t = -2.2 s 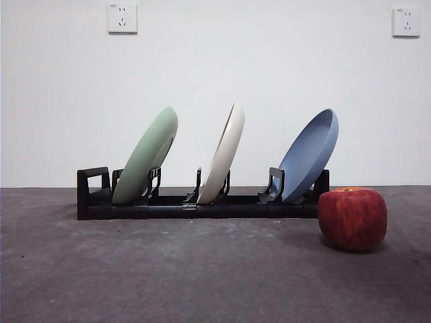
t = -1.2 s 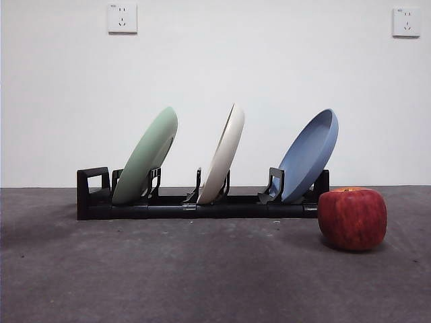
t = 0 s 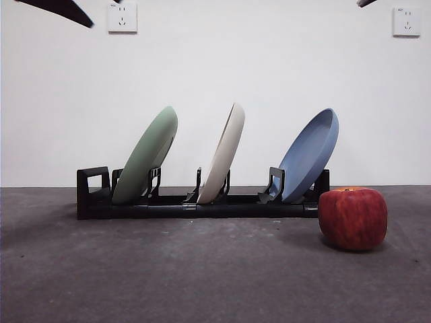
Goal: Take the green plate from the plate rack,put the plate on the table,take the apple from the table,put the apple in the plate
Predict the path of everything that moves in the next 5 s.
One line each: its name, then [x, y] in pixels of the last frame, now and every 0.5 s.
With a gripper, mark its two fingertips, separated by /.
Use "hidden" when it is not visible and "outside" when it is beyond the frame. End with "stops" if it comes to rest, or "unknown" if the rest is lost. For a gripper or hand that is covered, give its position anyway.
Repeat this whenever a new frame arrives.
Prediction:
green plate: [146, 156] [146, 156] [146, 156] [148, 143] [154, 100] hidden hidden [149, 130] [203, 225] [207, 234] [208, 240]
left gripper: [92, 26]/[119, 2] [139, 67]/[167, 58] [153, 119]/[178, 116] [167, 105]/[179, 108] [174, 65]/[185, 69] outside outside [199, 103]/[211, 115] [245, 222]/[257, 234] [248, 238]/[262, 252] [239, 251]/[266, 275]
right gripper: [358, 3]/[360, 7] [358, 10]/[361, 13] [362, 11]/[364, 14] [362, 11]/[365, 15] [363, 11]/[366, 15] [365, 12]/[368, 16] [375, 15]/[379, 19] [385, 21]/[388, 24] [389, 22]/[393, 26] [392, 24]/[396, 28] [397, 26]/[401, 30]

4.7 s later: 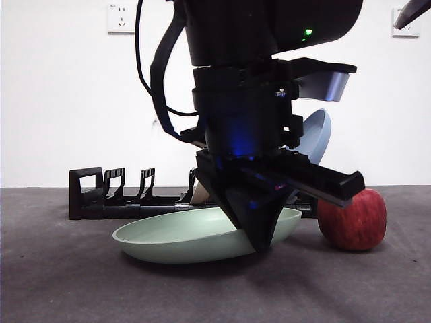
red apple: [352, 219] [352, 219] [352, 219] [352, 219] [352, 219] [352, 219] [346, 183] [242, 123] [209, 164] [212, 209] [211, 216]
left gripper: [248, 240]/[262, 254] [236, 254]/[267, 282] outside outside outside outside outside outside outside outside outside
right gripper: [395, 25]/[398, 29] [398, 27]/[402, 31] outside outside [334, 137]/[403, 149] [312, 200]/[382, 198] [313, 182]/[374, 171] [211, 119]/[272, 124] [178, 166]/[237, 159] [181, 214]/[240, 196] [180, 223]/[238, 203]

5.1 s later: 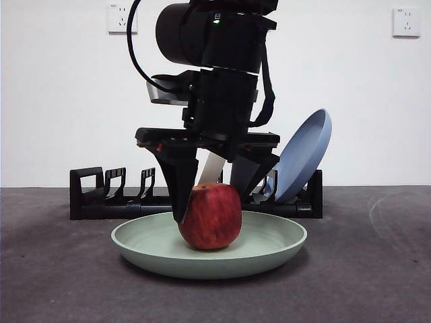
right gripper: [179, 223]/[237, 203] [176, 233]/[248, 218] [171, 139]/[240, 138] outside outside outside outside outside outside outside outside

